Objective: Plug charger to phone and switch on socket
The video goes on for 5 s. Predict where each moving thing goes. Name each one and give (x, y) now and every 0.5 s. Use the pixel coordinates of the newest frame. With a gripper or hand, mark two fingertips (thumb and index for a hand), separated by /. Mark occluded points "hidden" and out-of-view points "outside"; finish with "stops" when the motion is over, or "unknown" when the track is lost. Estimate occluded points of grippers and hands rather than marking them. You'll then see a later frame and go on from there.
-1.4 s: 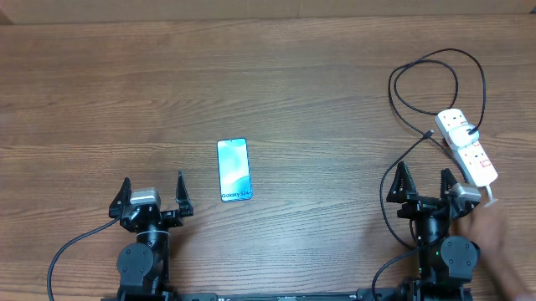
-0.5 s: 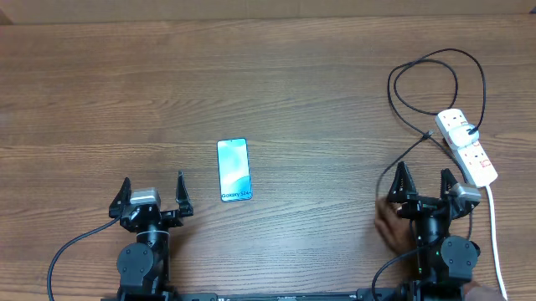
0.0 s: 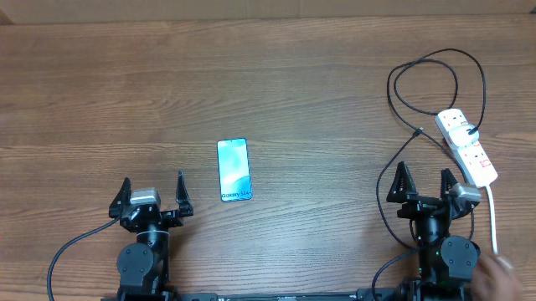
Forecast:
human hand: (479, 263)/(496, 255) (394, 275)/(410, 268) (309, 288)/(324, 281) (258, 296)/(273, 288) outside outside outside outside outside outside outside
robot's left gripper: (131, 179)/(177, 174) (131, 179)/(177, 174) (131, 179)/(177, 174) (131, 179)/(177, 174) (131, 179)/(177, 174) (131, 179)/(177, 174) (131, 179)/(177, 174) (131, 179)/(177, 174) (124, 169)/(173, 165) (131, 166)/(181, 167) (130, 166)/(179, 161)

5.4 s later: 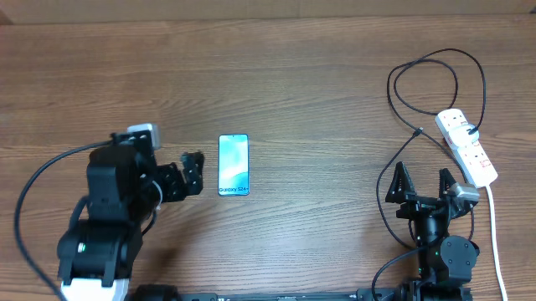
robot's left gripper: (156, 163)/(200, 157) (167, 167)/(208, 158) (176, 131)/(225, 126) (203, 147)/(245, 145) (208, 168)/(247, 169) (215, 164)/(252, 166) (215, 168)/(252, 169) (218, 172)/(255, 170) (218, 166)/(255, 165) (219, 167)/(254, 165) (224, 168)/(253, 165)

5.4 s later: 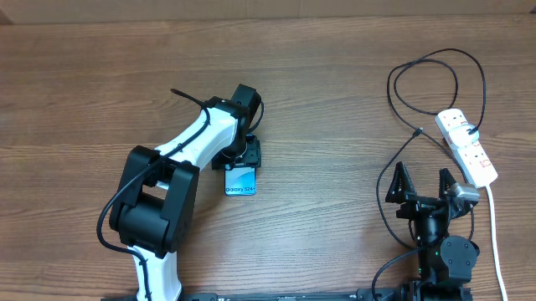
Galaxy smartphone: (240, 165) (240, 165) (240, 162) (254, 166) (252, 159) (237, 146) (225, 140) (219, 139) (235, 149) (250, 154) (247, 147)
robot's left gripper: (226, 167)/(251, 165) (226, 167)/(250, 165) (228, 164)/(252, 162) (246, 171)/(269, 164) (240, 168)/(262, 158) (229, 153)/(254, 144) (204, 143)/(231, 133) (198, 148)/(226, 136) (213, 166)/(238, 153) (243, 162)/(262, 144) (231, 152)/(247, 131)

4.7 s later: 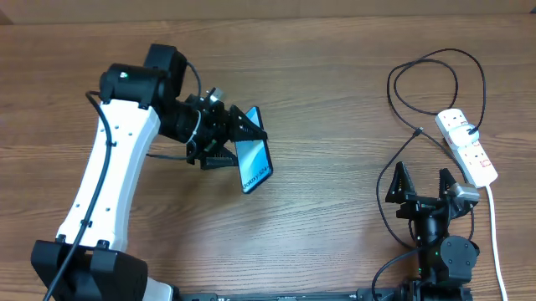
Galaxy smartphone: (252, 150) (244, 145) (238, 141) (226, 135) (224, 128) (224, 128) (226, 127) (237, 123) (248, 119) (254, 117) (271, 118)
robot's left gripper: (241, 157)/(258, 138) (232, 152)/(247, 131) (231, 150)/(247, 130) (214, 141)/(234, 124) (211, 138)/(231, 121) (211, 137)/(231, 121) (211, 137)/(230, 120) (229, 135)/(249, 117) (235, 130)/(254, 110) (237, 128)/(256, 108) (257, 129)/(277, 110)
robot's right gripper: (401, 164)/(442, 170) (401, 164)/(442, 170) (401, 164)/(442, 170) (371, 175)/(394, 172) (352, 196)/(365, 183) (351, 189)/(373, 182) (344, 182)/(364, 174) (315, 183)/(332, 164) (274, 151)/(299, 142) (261, 138)/(283, 130) (265, 134)/(279, 128)

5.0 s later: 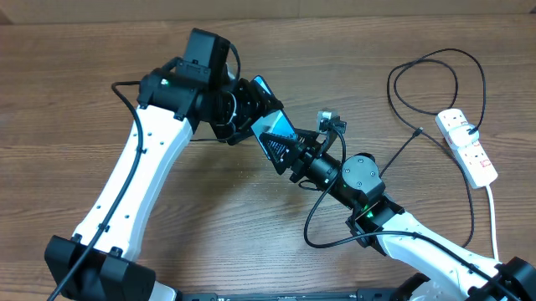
Galaxy smartphone: (271, 118) (273, 121) (276, 121) (276, 121) (269, 131) (260, 144) (250, 163) (241, 185) (254, 166) (254, 144) (255, 142)
robot's left gripper: (257, 129)/(277, 110) (259, 131)/(280, 113) (261, 132)/(281, 112) (262, 133)/(282, 113) (261, 132)/(281, 113) (242, 130)/(272, 105) (182, 142)/(216, 113) (156, 152)/(187, 120) (177, 165)/(205, 129) (202, 154)/(228, 120) (234, 145)/(254, 120)
robot's right gripper: (265, 134)/(279, 128) (269, 132)/(277, 129) (272, 130)/(277, 129) (274, 129)/(277, 129) (277, 129)/(277, 129) (273, 144)/(273, 144) (258, 170)/(258, 170) (253, 187)/(253, 187) (263, 168)/(263, 168) (264, 149)/(264, 149) (264, 145)/(263, 145)

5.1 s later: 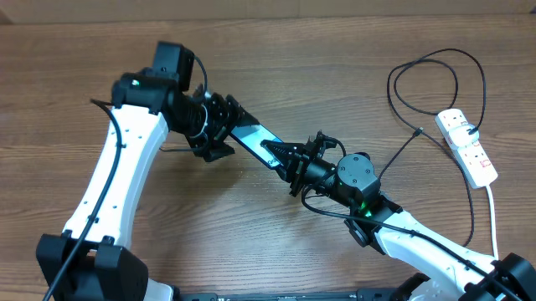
Galaxy smartphone: (255, 142) (258, 145) (260, 145) (263, 140) (265, 135) (266, 132) (254, 131) (252, 160) (250, 170) (250, 164) (250, 162)
robot's left gripper: (236, 150)/(255, 126) (250, 158)/(264, 134) (255, 150)/(261, 138) (259, 141)/(260, 140) (262, 132)/(262, 132) (264, 127)/(264, 127) (253, 124)/(253, 124) (251, 155)/(251, 155) (250, 165)/(250, 165) (250, 157)/(250, 157) (250, 155)/(250, 155)
robot's right gripper: (263, 145)/(263, 146) (265, 150)/(265, 150) (266, 150)/(266, 150) (268, 148)/(268, 148) (271, 142)/(271, 143) (277, 137)/(275, 142) (283, 149)/(281, 177) (276, 169)/(299, 188) (305, 177)/(331, 185) (395, 134)/(419, 151) (400, 137)/(418, 148)

